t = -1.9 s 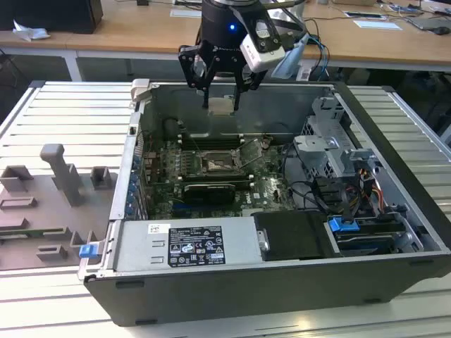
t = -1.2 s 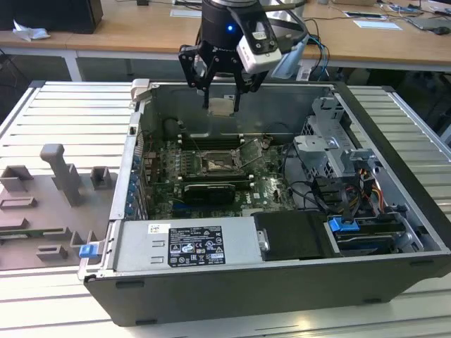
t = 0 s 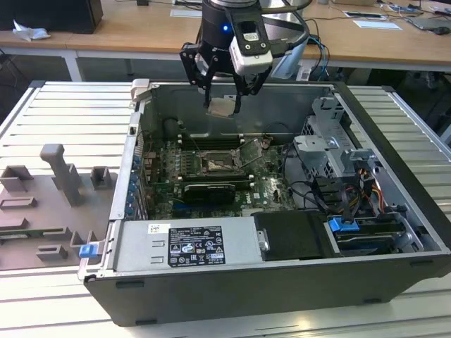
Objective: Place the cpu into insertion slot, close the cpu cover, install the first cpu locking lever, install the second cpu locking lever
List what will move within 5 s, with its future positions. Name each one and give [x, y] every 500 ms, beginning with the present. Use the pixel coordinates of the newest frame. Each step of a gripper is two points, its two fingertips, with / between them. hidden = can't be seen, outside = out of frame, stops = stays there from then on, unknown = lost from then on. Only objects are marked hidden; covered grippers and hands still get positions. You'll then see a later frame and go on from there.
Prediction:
silver cpu chip: [221, 108] [222, 108] [222, 109] [223, 111] [223, 112] [224, 114] [229, 114] [230, 117] [230, 119] [229, 123] [229, 127]
gripper: [235, 114]/[211, 109] [236, 115]/[212, 109] [236, 116]/[213, 109] [237, 118]/[215, 109] [237, 120]/[216, 111] [238, 122]/[217, 112] [242, 123]/[222, 113] [243, 125]/[224, 114] [243, 128]/[226, 116] [242, 132]/[228, 119] [241, 137]/[227, 124]

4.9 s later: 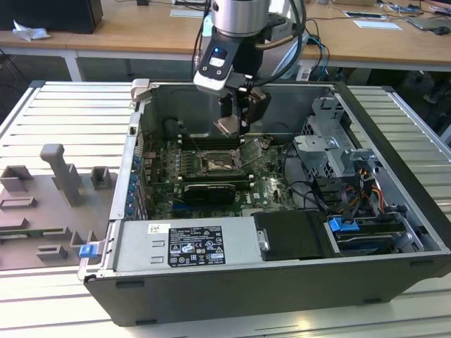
silver cpu chip: [229, 126] [229, 130] [229, 135] [229, 140] [228, 144] [227, 148] [226, 149] [224, 148] [221, 148] [221, 151] [220, 153]
gripper: [242, 136]/[228, 123] [241, 140]/[228, 126] [241, 145]/[230, 130] [240, 149]/[229, 135] [239, 155]/[230, 140] [237, 160]/[230, 145] [235, 160]/[228, 145] [232, 160]/[226, 145] [229, 160]/[223, 145] [227, 163]/[222, 148] [225, 164]/[221, 149]

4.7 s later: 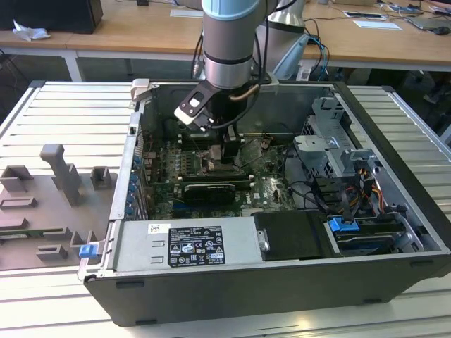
gripper: [226, 164]/[222, 149] [224, 164]/[221, 150] [223, 167]/[221, 152] [222, 168]/[221, 154] [222, 170]/[221, 155] [222, 171]/[221, 156] [222, 171]/[221, 157] [222, 172]/[221, 157] [223, 172]/[221, 155] [223, 170]/[221, 154] [222, 165]/[222, 159]

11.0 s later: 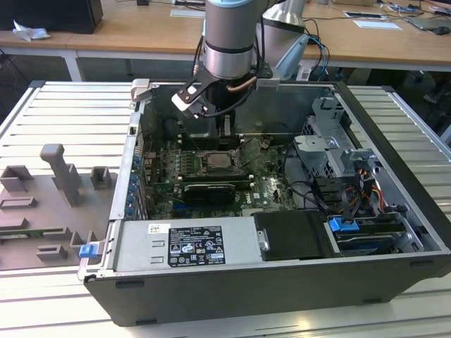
gripper: [223, 151]/[223, 151] [223, 150]/[223, 150] [223, 150]/[223, 150] [223, 150]/[223, 149] [223, 150]/[223, 149] [223, 148]/[223, 148] [223, 147]/[223, 147] [223, 147]/[223, 146] [223, 146]/[223, 146] [224, 142]/[224, 142] [224, 139]/[224, 139]

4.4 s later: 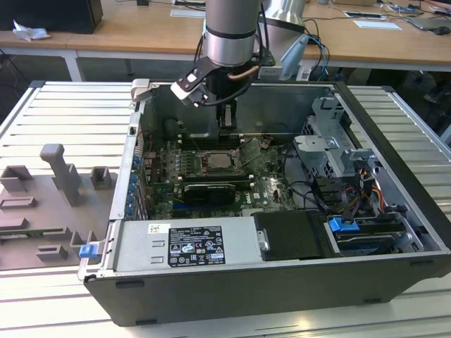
gripper: [224, 143]/[224, 143] [224, 139]/[224, 139] [228, 140]/[228, 140] [233, 142]/[233, 141] [238, 143]/[238, 142] [249, 143]/[249, 143] [255, 143]/[255, 143] [260, 143]/[260, 143] [266, 144]/[266, 144] [267, 147]/[267, 147] [261, 147]/[261, 147]

